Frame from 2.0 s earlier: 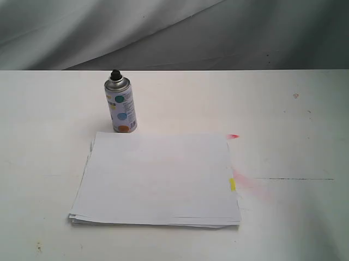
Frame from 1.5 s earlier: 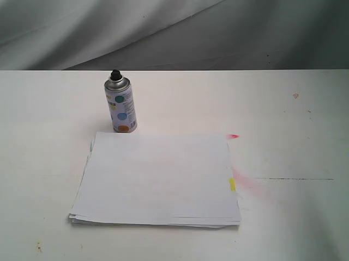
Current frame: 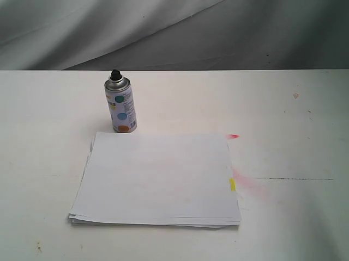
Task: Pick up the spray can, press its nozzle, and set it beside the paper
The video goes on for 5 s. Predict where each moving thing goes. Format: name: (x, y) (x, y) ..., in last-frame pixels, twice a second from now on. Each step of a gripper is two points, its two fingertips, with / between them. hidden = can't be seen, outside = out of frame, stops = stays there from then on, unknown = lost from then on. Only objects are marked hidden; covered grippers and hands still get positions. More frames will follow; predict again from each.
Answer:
robot's left gripper: outside outside outside outside (101, 107)/(101, 107) (111, 114)/(111, 114) (98, 113)/(125, 116) (95, 110)/(128, 113) (100, 115)/(132, 119) (104, 113)/(135, 117) (113, 102)/(143, 106)

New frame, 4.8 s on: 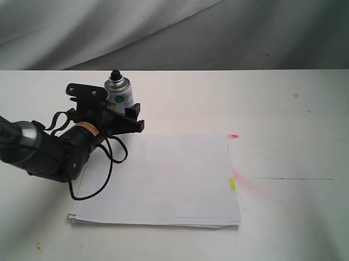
spray can with coloured dots: (121, 103) (121, 103) (122, 104) (117, 95) (89, 67) (62, 102) (79, 106) (96, 110) (105, 116) (105, 119) (108, 120)
robot's left gripper: (110, 103)/(140, 108) (117, 99)/(146, 104) (117, 98)/(141, 102) (117, 93)/(141, 99) (85, 67)/(115, 80) (59, 88)/(91, 106) (97, 109)/(119, 137) (86, 98)/(107, 124) (98, 100)/(114, 128) (98, 102)/(113, 131) (103, 104)/(118, 132)

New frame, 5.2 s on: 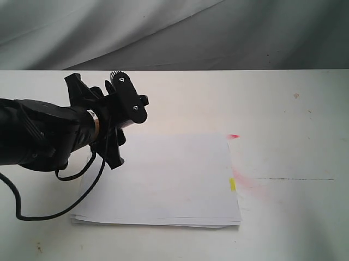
spray can with coloured dots: (109, 121) (110, 121) (110, 121) (109, 121) (109, 121) (109, 121) (107, 120) (105, 120) stops
robot's left gripper: (104, 104)/(119, 133) (105, 105)/(119, 133) (105, 105)/(119, 133) (105, 105)/(119, 133) (104, 106)/(119, 134) (104, 106)/(119, 134) (100, 106)/(116, 134) (97, 105)/(112, 133) (96, 105)/(112, 133) (93, 106)/(108, 134) (98, 106)/(113, 134)
robot's right gripper: outside outside outside (256, 82)/(256, 82) (251, 87)/(251, 87) (249, 80)/(249, 80) (232, 81)/(232, 81) (230, 79)/(230, 79) (227, 78)/(227, 78) (222, 81)/(222, 81) (237, 75)/(237, 75)

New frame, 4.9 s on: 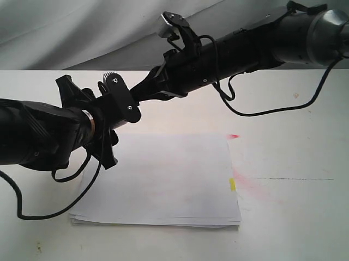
spray can with coloured dots: (103, 120) (103, 121) (98, 111) (68, 65) (38, 42) (52, 70) (57, 91) (59, 104) (61, 113) (61, 116) (60, 118)
robot's left gripper: (95, 106)/(110, 134) (99, 106)/(113, 134) (93, 113)/(111, 140) (46, 38)/(82, 49) (39, 36)/(71, 42) (53, 67)/(80, 71) (54, 85)/(80, 88) (57, 100)/(82, 103) (59, 110)/(83, 111) (59, 112)/(83, 113) (56, 116)/(82, 117)
robot's right gripper: (229, 79)/(229, 79) (249, 71)/(249, 71) (257, 68)/(257, 68) (324, 26)/(324, 26) outside outside outside outside outside outside outside

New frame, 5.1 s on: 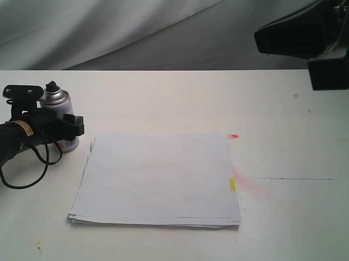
robot's left gripper: (55, 119)/(83, 120) (51, 108)/(81, 110) outside/(23, 27) outside outside outside stops

